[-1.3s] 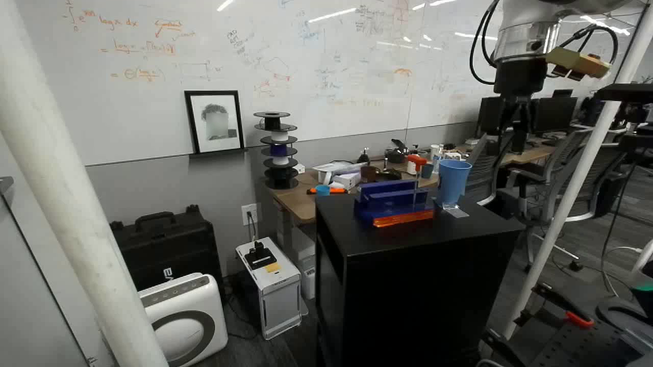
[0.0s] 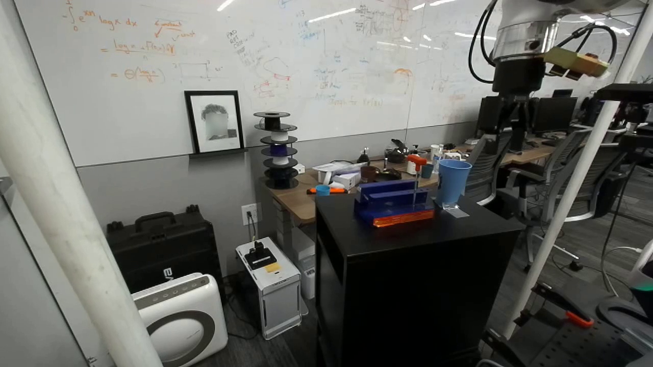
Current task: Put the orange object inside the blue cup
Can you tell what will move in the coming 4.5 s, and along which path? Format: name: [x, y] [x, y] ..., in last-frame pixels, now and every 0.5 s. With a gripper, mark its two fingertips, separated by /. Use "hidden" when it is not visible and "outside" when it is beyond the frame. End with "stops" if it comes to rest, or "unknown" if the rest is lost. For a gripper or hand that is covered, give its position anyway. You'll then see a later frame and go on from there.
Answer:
orange T-handle hex key: [416, 171] [416, 171] [416, 171] [416, 173] [416, 174] [433, 148] [451, 122] [460, 112] [452, 135] [444, 157]
black robot gripper: [489, 152]/[515, 151] [448, 133]/[476, 128] [412, 148]/[440, 144] [410, 158]/[429, 153] [407, 168]/[417, 163] [424, 143]/[435, 138] [441, 118]/[452, 113] [452, 106]/[464, 101] [448, 123]/[464, 118] [444, 139]/[463, 135]

